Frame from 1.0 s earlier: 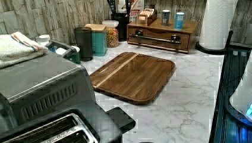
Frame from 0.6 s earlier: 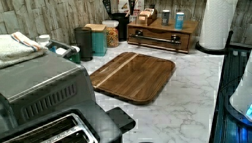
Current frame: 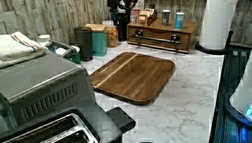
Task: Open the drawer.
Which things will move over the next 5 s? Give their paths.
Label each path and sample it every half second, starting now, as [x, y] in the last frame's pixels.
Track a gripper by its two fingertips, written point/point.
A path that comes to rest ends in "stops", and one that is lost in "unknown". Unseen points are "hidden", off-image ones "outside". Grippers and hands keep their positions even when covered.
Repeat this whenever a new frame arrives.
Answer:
wooden drawer with metal handle: [161, 35] [161, 35] [161, 35] [161, 35] [161, 35] [161, 35] [161, 35] [161, 35] [161, 35] [160, 36] [156, 39]
black robot gripper: [115, 22]/[127, 17] [127, 25]/[135, 20] [136, 28]/[145, 22] [142, 30]/[149, 24] [144, 32]/[150, 26] [143, 38]/[149, 31] [145, 44]/[151, 37] [146, 49]/[152, 41] [147, 52]/[152, 43] [146, 52]/[150, 45] [140, 56]/[145, 49]

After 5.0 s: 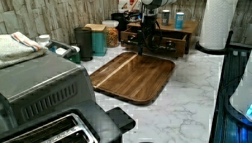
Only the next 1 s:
wooden drawer with metal handle: [156, 39] [152, 43] [151, 44]
black robot gripper: [140, 56]/[145, 49] [136, 61]/[141, 53] [133, 63]/[139, 55]

